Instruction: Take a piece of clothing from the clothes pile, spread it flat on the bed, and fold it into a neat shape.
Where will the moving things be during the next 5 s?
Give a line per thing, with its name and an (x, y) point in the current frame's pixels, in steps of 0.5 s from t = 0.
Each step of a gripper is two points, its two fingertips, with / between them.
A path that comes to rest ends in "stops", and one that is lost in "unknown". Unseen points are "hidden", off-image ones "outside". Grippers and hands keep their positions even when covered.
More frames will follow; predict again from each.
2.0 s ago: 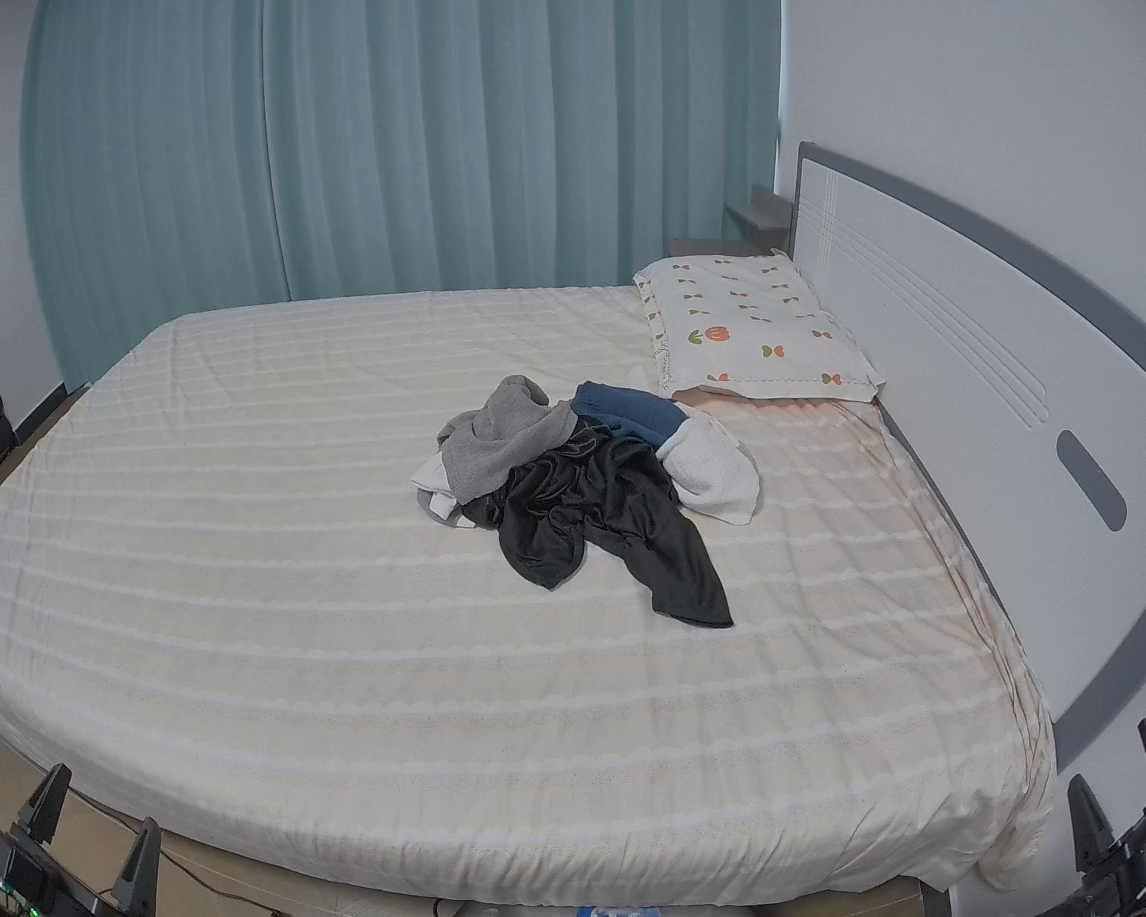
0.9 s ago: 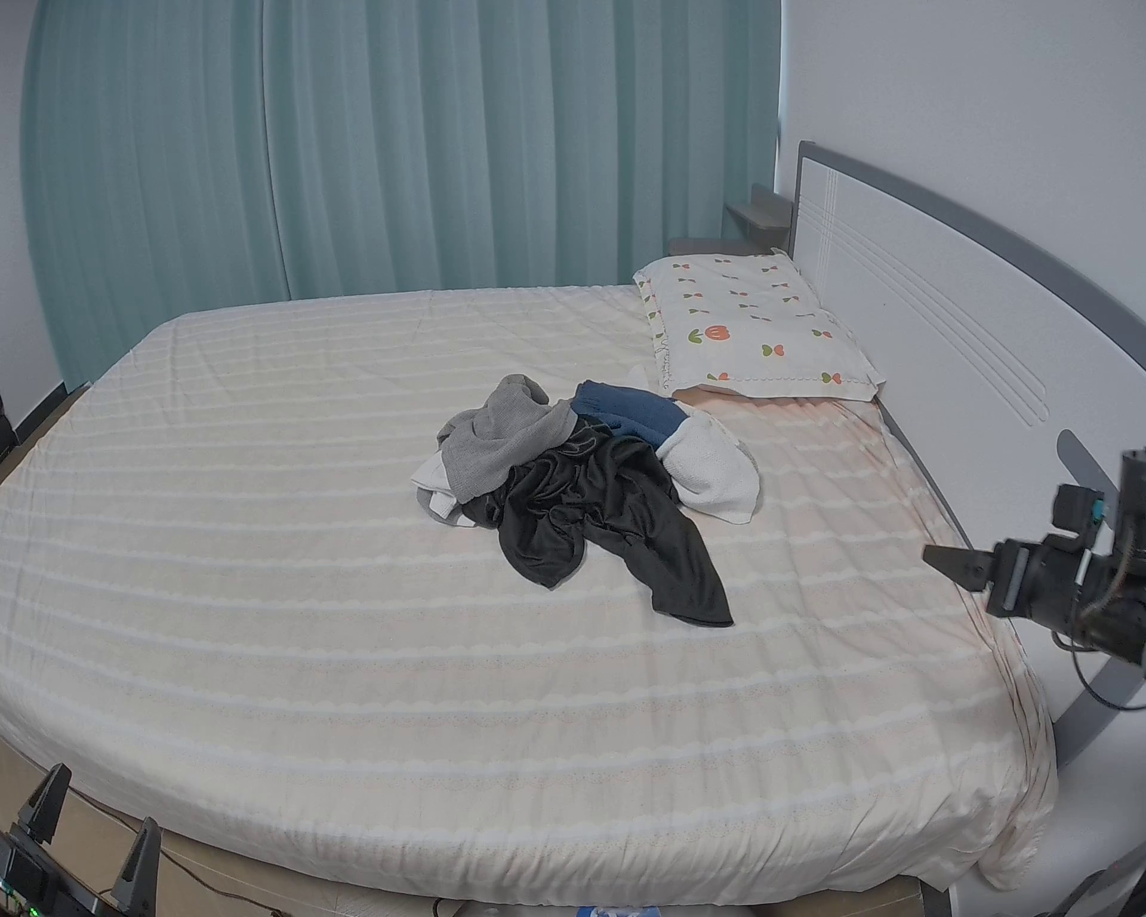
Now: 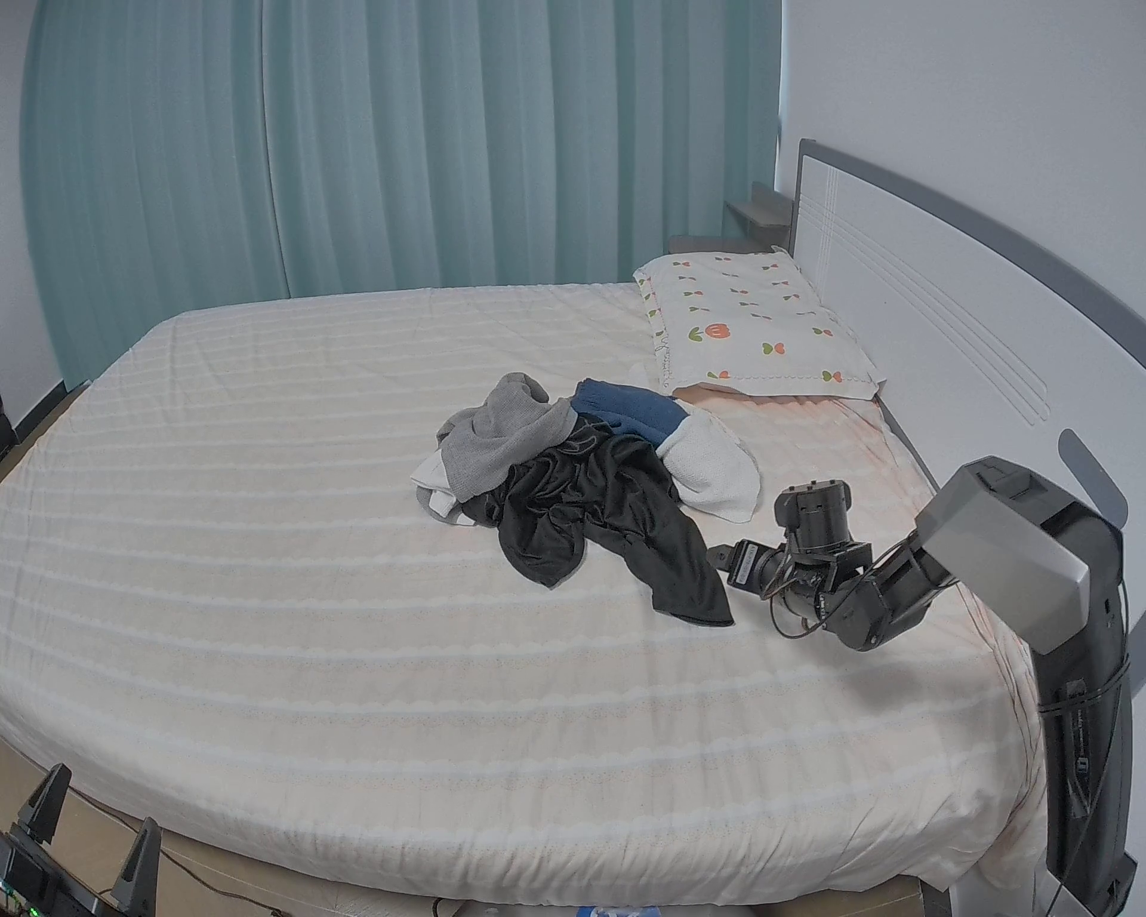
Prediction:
black T-shirt: (605, 519) (605, 519) (605, 519) (605, 520) (606, 529) (618, 549) (629, 561) (635, 562) (646, 562) stops
robot's left gripper: (66, 767)/(150, 819) (66, 767)/(150, 819) (66, 767)/(150, 819) (66, 767)/(150, 819) (66, 767)/(150, 819) (64, 764)/(149, 819) (8, 647)/(77, 706) (178, 623)/(268, 671) (369, 630)/(468, 664) (487, 604)/(580, 626) (520, 596)/(608, 612)
robot's right gripper: (716, 545)/(783, 568) (675, 560)/(742, 582) (656, 569)/(722, 588) (691, 579)/(696, 581) (705, 597)/(709, 599) (740, 615)/(744, 617) (745, 603)/(749, 605) (746, 593)/(750, 595) (766, 571)/(769, 573) (779, 550)/(782, 553) (763, 522)/(766, 525)

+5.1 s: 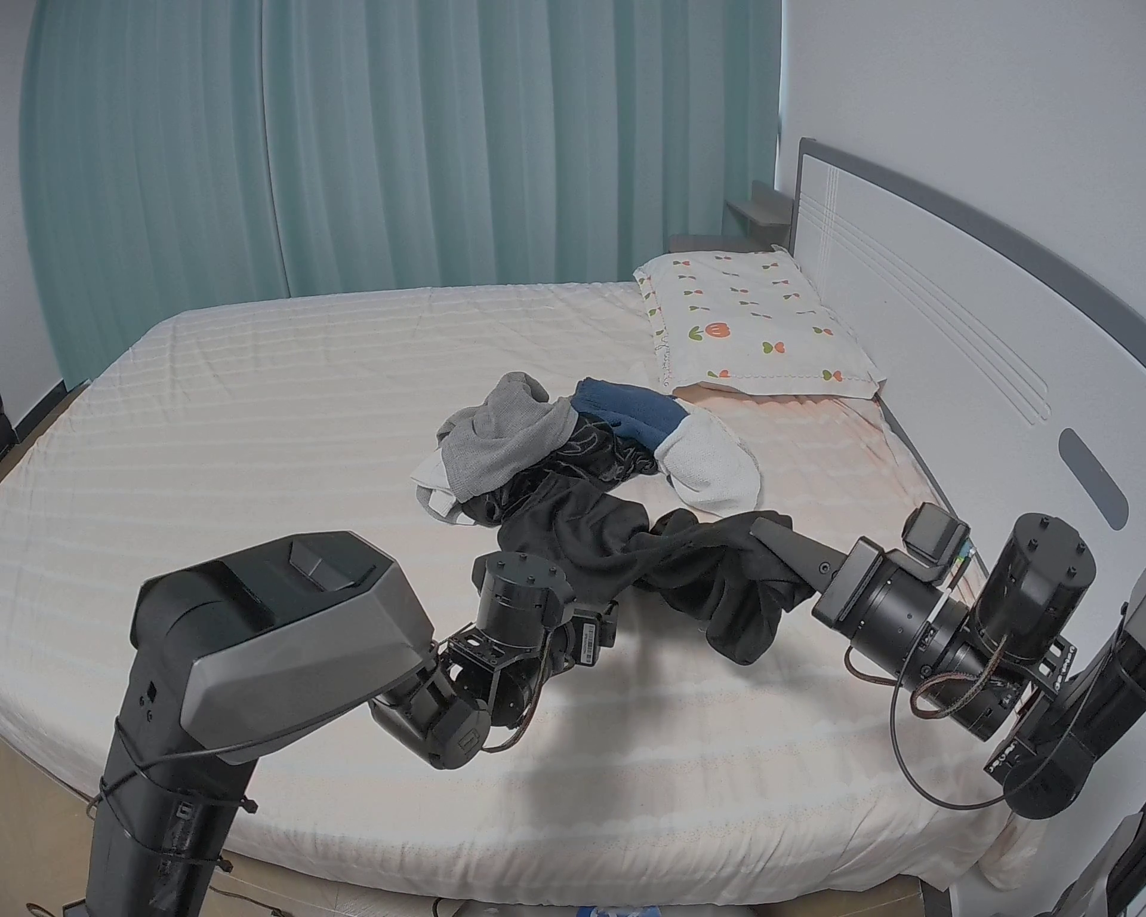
black T-shirt: (652, 561) (683, 567) (715, 573) (719, 578) (686, 583) (666, 596) stops
robot's left gripper: (522, 590)/(609, 603) (524, 571)/(605, 573) (538, 587)/(554, 586) (488, 582)/(494, 580) (410, 534)/(416, 530) (399, 574)/(403, 569) (401, 594)/(406, 590) (398, 590)/(403, 585) (386, 570)/(391, 565) (377, 555)/(381, 550) (374, 550)/(378, 545)
robot's right gripper: (765, 515)/(768, 518) (840, 421)/(842, 425) (883, 401)/(884, 405) (853, 466)/(855, 469) (845, 372)/(847, 375) (854, 452)/(856, 455) (847, 491)/(850, 494) (851, 482)/(854, 486) (845, 467)/(849, 471) (837, 464)/(841, 468) (838, 454)/(841, 458)

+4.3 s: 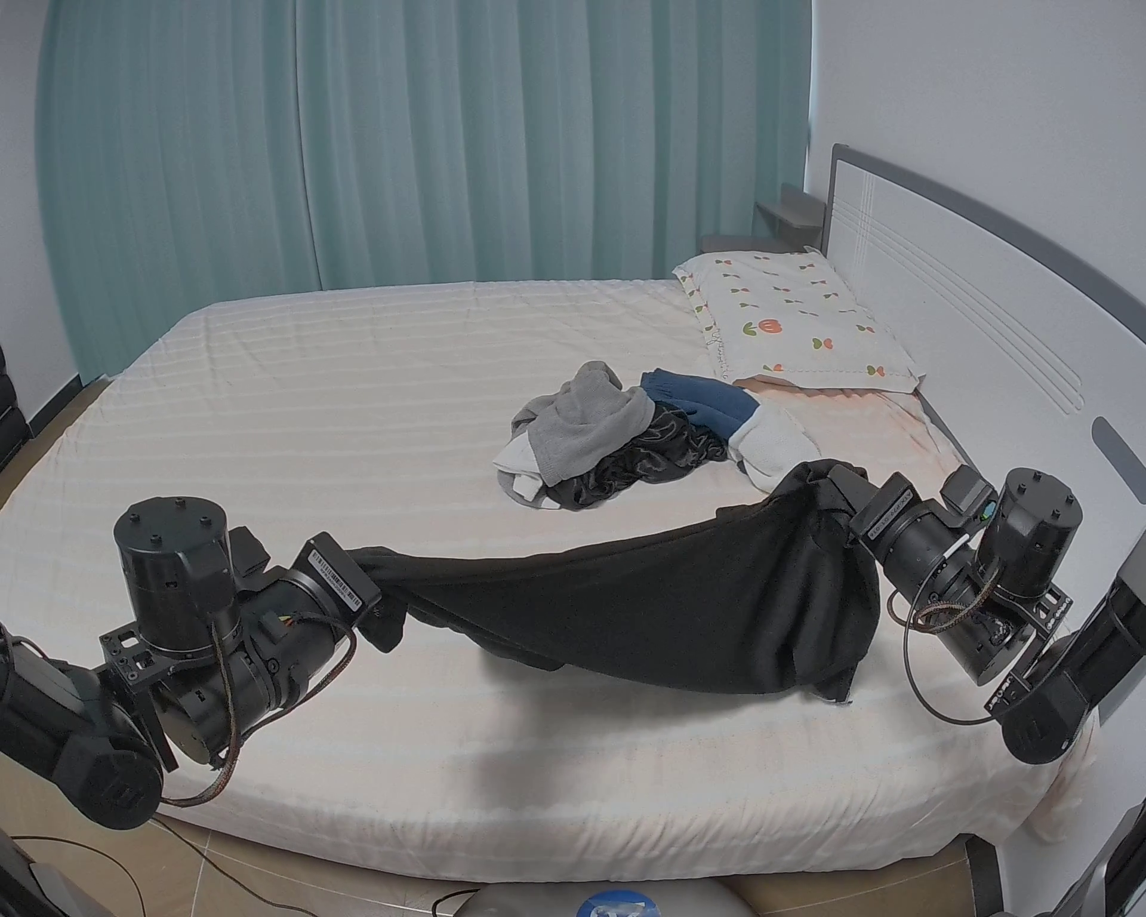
black T-shirt: (666, 596) (663, 598) (660, 599) (656, 600) (655, 601) (657, 603) (664, 618) (668, 606) (656, 572) (675, 482) (709, 487)
robot's left gripper: (382, 561)/(386, 556) (374, 552)/(378, 546) (372, 548)/(377, 543) (364, 537)/(368, 532) (362, 535)/(366, 530) (362, 536)/(367, 530) (372, 548)/(376, 542) (387, 573)/(392, 567) (359, 526)/(363, 520) (320, 401)/(324, 393) (391, 406)/(396, 400)
robot's right gripper: (841, 464)/(844, 468) (836, 457)/(839, 461) (840, 453)/(843, 458) (836, 441)/(839, 446) (834, 440)/(837, 445) (833, 440)/(836, 445) (835, 447)/(838, 451) (846, 460)/(848, 464) (926, 374)/(928, 379) (1043, 137)/(1045, 145) (956, 178)/(959, 184)

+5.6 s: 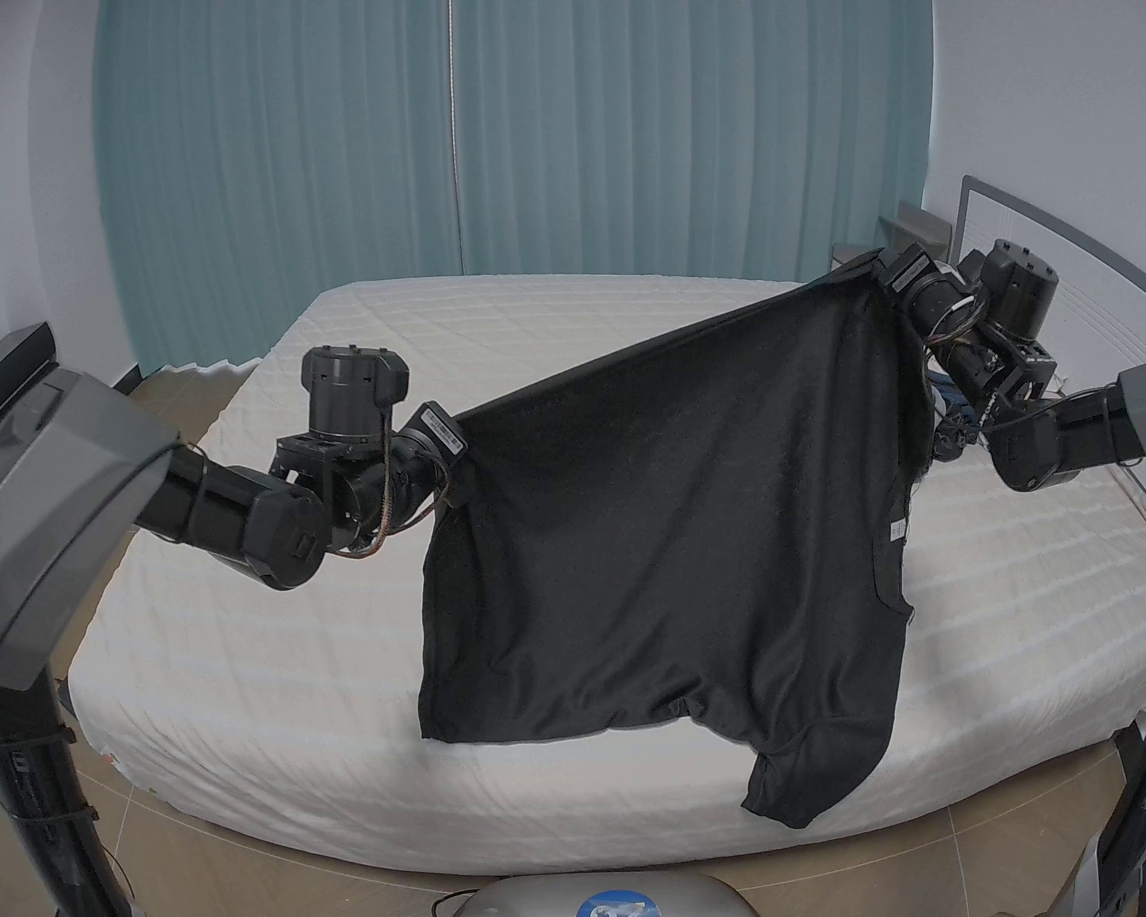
black T-shirt: (695, 552) (685, 603) (681, 634) (678, 665) (677, 672) (677, 669) (675, 656) (674, 639) (633, 637) (596, 642) (589, 643)
robot's left gripper: (444, 451)/(448, 446) (469, 505)/(473, 501) (449, 580)/(501, 527) (421, 599)/(471, 544) (398, 544)/(428, 474) (392, 612)/(428, 542) (395, 671)/(431, 601) (400, 704)/(439, 636) (405, 705)/(444, 636) (367, 694)/(415, 632) (322, 728)/(374, 673)
robot's right gripper: (894, 252)/(898, 256) (836, 339)/(840, 342) (784, 444)/(833, 476) (814, 513)/(864, 546) (848, 544)/(887, 591) (864, 596)/(901, 644) (881, 635)/(911, 679) (884, 651)/(910, 698) (876, 653)/(904, 699) (842, 671)/(876, 716) (827, 695)/(865, 738)

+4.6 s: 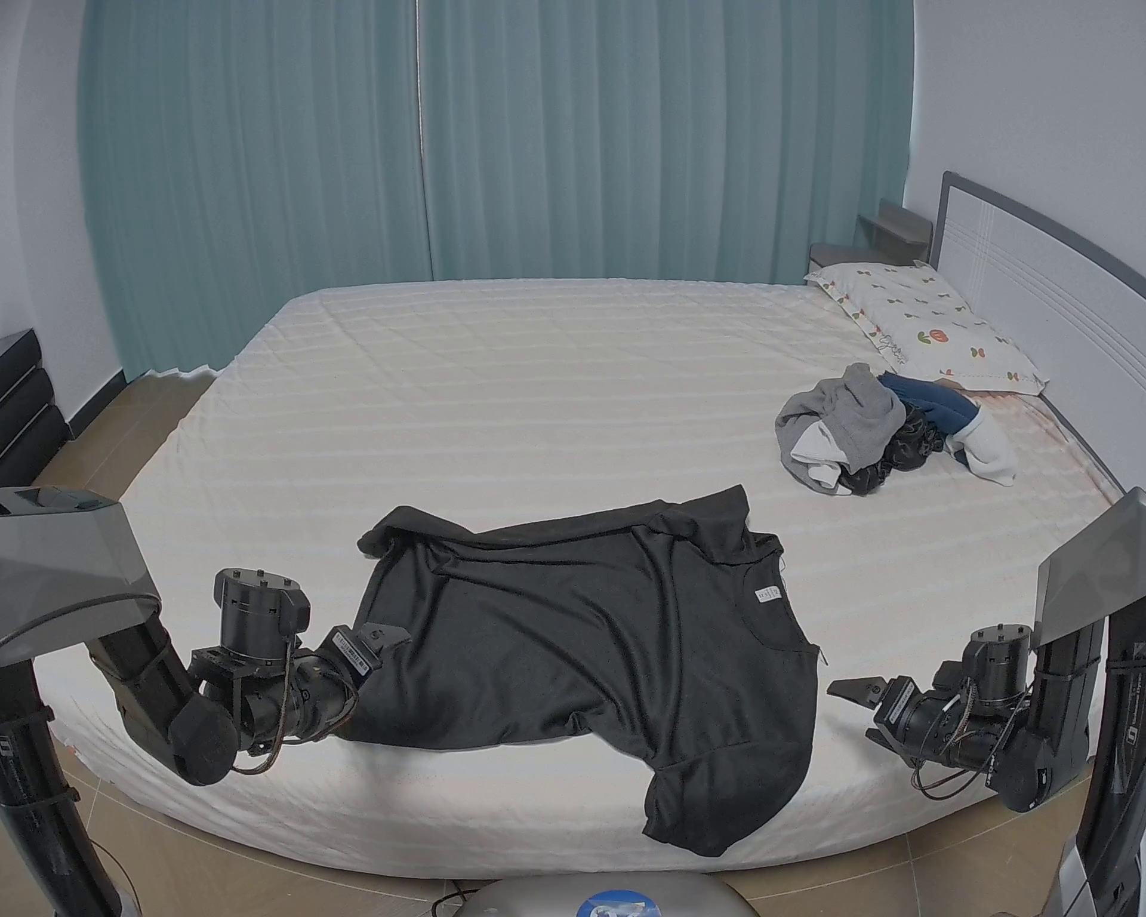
black T-shirt: (589, 643) (589, 643) (589, 643) (589, 643) (588, 644) (587, 645) (589, 651) (591, 660) (592, 668) stops
robot's left gripper: (358, 697)/(407, 636) (322, 728)/(372, 675) (320, 736)/(371, 686) (337, 719)/(345, 712) (322, 734)/(325, 731) (322, 736)/(325, 734) (323, 748)/(326, 745) (317, 765)/(320, 762) (295, 779)/(299, 777) (284, 794)/(320, 774) (278, 762)/(330, 717)
robot's right gripper: (836, 678)/(871, 723) (826, 698)/(864, 741) (824, 704)/(862, 746) (808, 714)/(854, 751) (789, 722)/(838, 758) (777, 715)/(827, 751) (784, 729)/(799, 738) (825, 749)/(828, 751) (860, 746)/(863, 747) (830, 760)/(870, 771) (833, 689)/(866, 735)

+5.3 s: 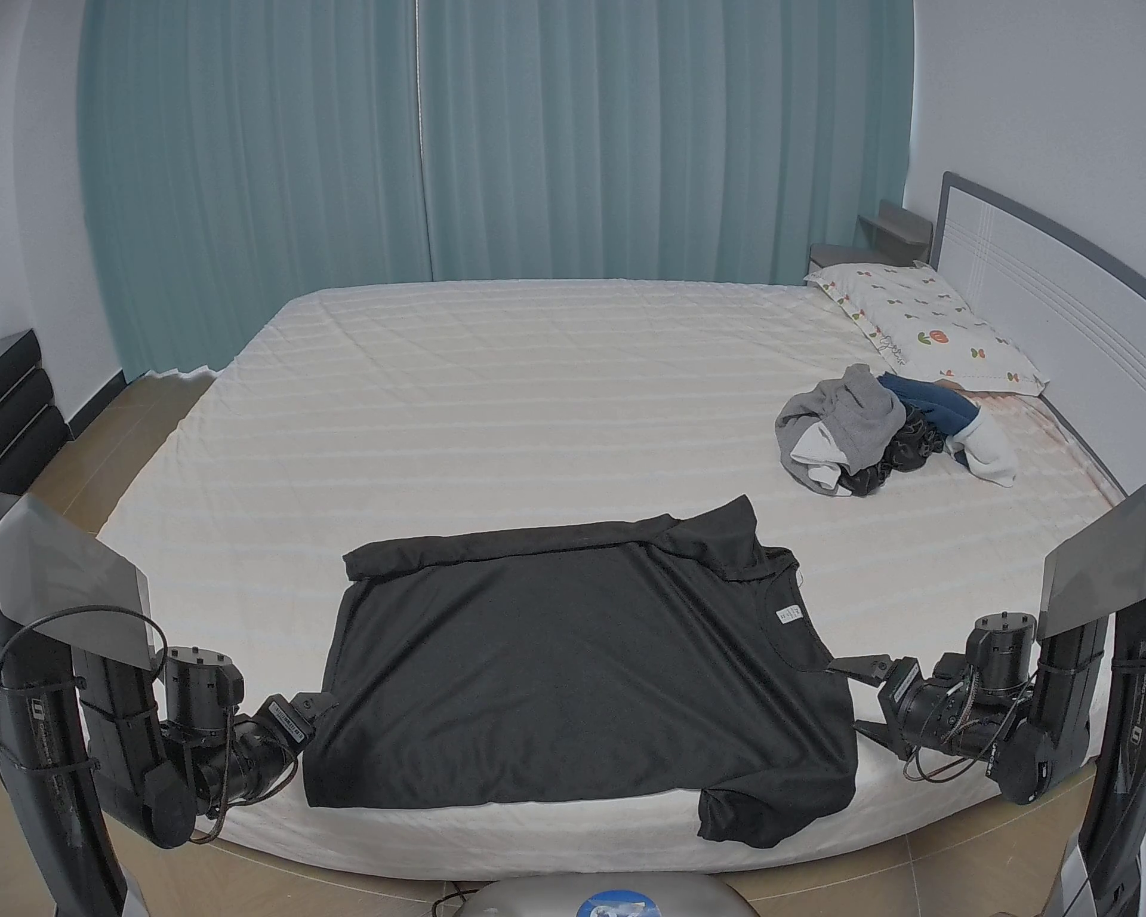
black T-shirt: (593, 673) (606, 690) (619, 706) (632, 722) (633, 724) (635, 726) (634, 726) (629, 722) (623, 720) stops
robot's left gripper: (285, 752)/(331, 699) (292, 753)/(336, 700) (290, 758)/(333, 702) (290, 748)/(332, 693) (315, 668)/(356, 611) (360, 611)/(406, 556) (384, 609)/(405, 585) (370, 556)/(373, 553) (356, 577)/(377, 545) (334, 581)/(360, 519) (345, 584)/(365, 519)
robot's right gripper: (835, 659)/(859, 716) (828, 661)/(852, 718) (828, 663)/(852, 719) (824, 664)/(850, 720) (824, 664)/(849, 719) (822, 664)/(847, 720) (821, 663)/(847, 718) (821, 659)/(847, 715) (824, 654)/(850, 710) (824, 596)/(852, 653) (753, 574)/(795, 624)

